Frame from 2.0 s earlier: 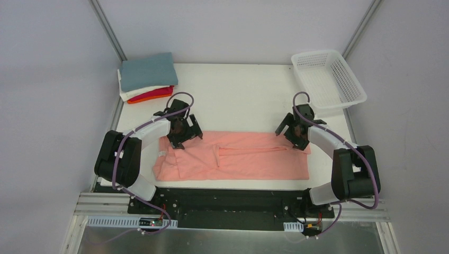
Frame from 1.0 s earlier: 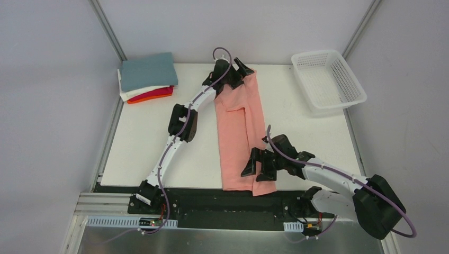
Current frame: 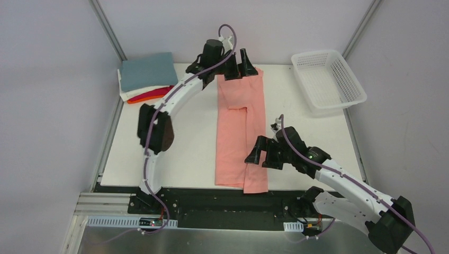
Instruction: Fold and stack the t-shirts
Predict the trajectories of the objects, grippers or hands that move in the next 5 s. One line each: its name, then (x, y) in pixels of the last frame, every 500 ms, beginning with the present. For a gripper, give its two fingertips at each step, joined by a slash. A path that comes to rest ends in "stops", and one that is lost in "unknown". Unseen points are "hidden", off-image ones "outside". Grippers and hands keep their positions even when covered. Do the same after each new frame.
salmon pink t-shirt: (241, 131) (241, 131) (241, 131) (241, 131) (240, 132) (240, 129) (239, 113) (239, 109) stops
robot's left gripper: (244, 76)/(258, 73) (209, 157)/(228, 158) (209, 179)/(222, 178) (217, 183)/(220, 183) (212, 186)/(212, 186) (218, 169)/(218, 169) (217, 134)/(217, 134) (217, 116)/(218, 115) (217, 114)/(218, 114) (207, 113)/(224, 107) (193, 134)/(210, 128)
robot's right gripper: (246, 161)/(262, 165) (260, 178)/(275, 185) (260, 185)/(270, 191) (264, 189)/(266, 190) (264, 189)/(264, 189) (258, 175)/(258, 175) (259, 137)/(259, 137) (259, 118)/(259, 118) (258, 117)/(258, 117) (253, 107)/(266, 117) (238, 123)/(253, 130)

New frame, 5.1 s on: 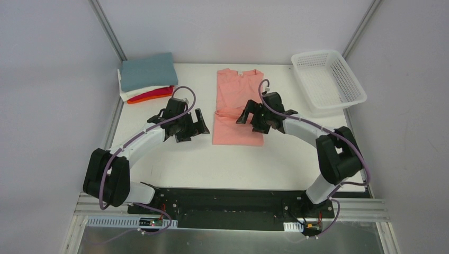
salmon pink t-shirt: (239, 108) (239, 108) (239, 108) (239, 108) (240, 108) (240, 108) (236, 122) (234, 132) (234, 130) stops
robot's left gripper: (192, 138)/(209, 131) (190, 141)/(207, 135) (202, 147)/(216, 141) (214, 141)/(219, 139) (216, 142)/(217, 142) (217, 142)/(217, 142) (208, 146)/(208, 146) (201, 142)/(202, 142) (204, 117)/(204, 117) (207, 104)/(208, 103) (211, 102)/(211, 102)
robot's right gripper: (237, 122)/(252, 129) (235, 95)/(251, 102) (260, 125)/(274, 135) (258, 135)/(270, 146) (258, 137)/(268, 146) (261, 145)/(261, 145) (259, 155)/(259, 155) (260, 154)/(260, 154) (264, 131)/(264, 131) (266, 118)/(266, 118) (264, 115)/(264, 115)

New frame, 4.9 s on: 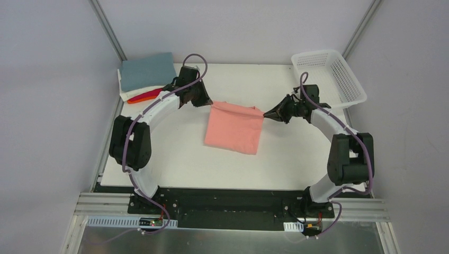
salmon pink t-shirt: (234, 128) (234, 128) (234, 128) (234, 128) (234, 126) (235, 128) (235, 128) (236, 128) (235, 126) (221, 112) (198, 85)
robot's left gripper: (211, 102)/(211, 102) (205, 104)/(214, 100) (214, 104)/(229, 98) (220, 109)/(234, 103) (217, 111)/(232, 104) (206, 102)/(223, 98) (203, 125)/(219, 120) (214, 127)/(223, 126) (217, 123)/(218, 123) (197, 94)/(198, 94) (181, 66)/(182, 67)
robot's right gripper: (265, 115)/(265, 115) (262, 108)/(266, 116) (256, 99)/(265, 113) (248, 101)/(257, 114) (248, 100)/(256, 113) (267, 97)/(280, 109) (281, 120)/(293, 133) (280, 126)/(293, 139) (281, 126)/(295, 139) (282, 126)/(297, 139) (280, 131)/(295, 143)

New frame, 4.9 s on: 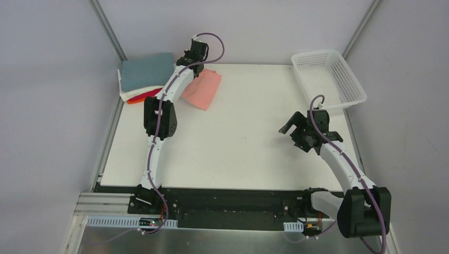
salmon pink t-shirt: (200, 87) (182, 68) (177, 61) (170, 54) (165, 52) (155, 61) (150, 65) stops
robot's left gripper: (183, 69)/(184, 69) (171, 51)/(171, 51) (166, 42)/(167, 42) (159, 31)/(160, 31) (158, 36)/(159, 36) (138, 49)/(139, 49) (131, 54)/(132, 54) (120, 60)/(135, 55) (126, 63)/(144, 56) (175, 95)/(195, 89) (179, 130)/(200, 125)

